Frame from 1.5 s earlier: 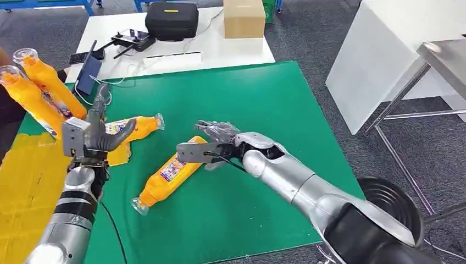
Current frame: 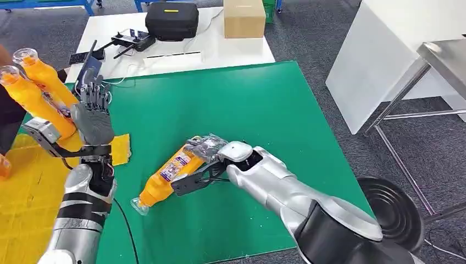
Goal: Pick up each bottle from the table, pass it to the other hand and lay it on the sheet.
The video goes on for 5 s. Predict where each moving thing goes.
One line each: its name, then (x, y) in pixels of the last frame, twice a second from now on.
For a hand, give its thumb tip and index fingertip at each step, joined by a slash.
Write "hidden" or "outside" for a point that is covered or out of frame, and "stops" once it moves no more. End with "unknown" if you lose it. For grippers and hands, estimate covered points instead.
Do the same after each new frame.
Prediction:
orange drink bottle: (171, 174) (171, 174) (171, 174) (175, 176) (180, 178) (189, 173) (190, 173) (199, 180) (209, 187) (206, 157) (201, 122)
orange drink bottle: (1, 166) (13, 130) (25, 93) (28, 86) stops
left robot hand: (74, 106)/(84, 85) (74, 108)/(84, 84) (74, 110)/(85, 82) (71, 111)/(85, 81) (68, 110)/(84, 79) (67, 109)/(84, 79) (65, 108)/(84, 78) (64, 107)/(83, 78) (64, 106)/(83, 78) (61, 113)/(85, 83) (62, 133)/(81, 98)
right robot hand: (198, 166)/(186, 146) (198, 166)/(186, 146) (199, 166)/(187, 146) (200, 168)/(188, 147) (201, 169)/(189, 147) (202, 171)/(189, 148) (205, 177)/(192, 153) (215, 185)/(205, 159) (226, 192)/(218, 164) (227, 175)/(223, 145) (213, 150)/(213, 115)
human hand on the left: outside outside outside outside (146, 198)/(149, 186) (109, 173)/(121, 167) outside outside outside outside outside

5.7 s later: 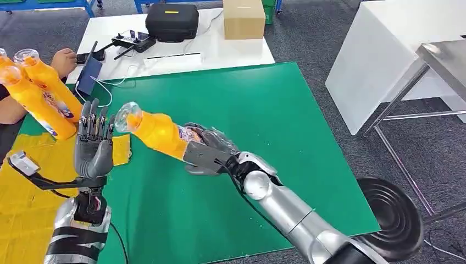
orange drink bottle: (167, 137) (163, 144) (158, 152) (154, 158) (152, 163) (149, 168) (149, 170) (150, 171) (151, 172) (135, 152) (105, 138)
left robot hand: (106, 141)/(87, 102) (115, 153)/(99, 108) (124, 164)/(111, 113) (130, 169)/(118, 120) (130, 165)/(118, 129) (130, 161)/(118, 138) (131, 160)/(119, 141) (132, 160)/(120, 141) (134, 160)/(121, 140) (128, 143)/(110, 127) (118, 133)/(96, 119)
right robot hand: (186, 168)/(185, 126) (183, 173)/(180, 133) (179, 179)/(175, 139) (176, 185)/(171, 145) (172, 191)/(168, 151) (169, 196)/(165, 156) (169, 201)/(164, 158) (167, 203)/(163, 157) (161, 200)/(165, 159) (171, 188)/(173, 155) (179, 180)/(179, 151)

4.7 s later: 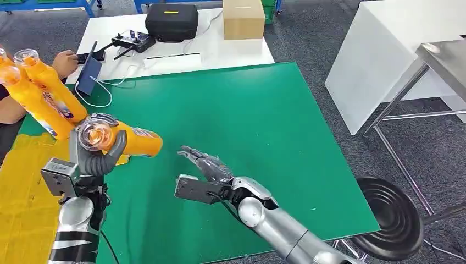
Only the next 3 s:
orange drink bottle: (124, 139) (92, 138) (93, 154) (92, 167) (89, 166) (85, 164) (82, 163)
left robot hand: (123, 132)/(101, 119) (114, 134)/(92, 119) (122, 156)/(110, 134) (128, 173)/(124, 146) (128, 172)/(122, 143) (127, 171)/(121, 140) (127, 171)/(120, 137)
right robot hand: (178, 180)/(178, 152) (181, 179)/(180, 150) (183, 177)/(182, 148) stops

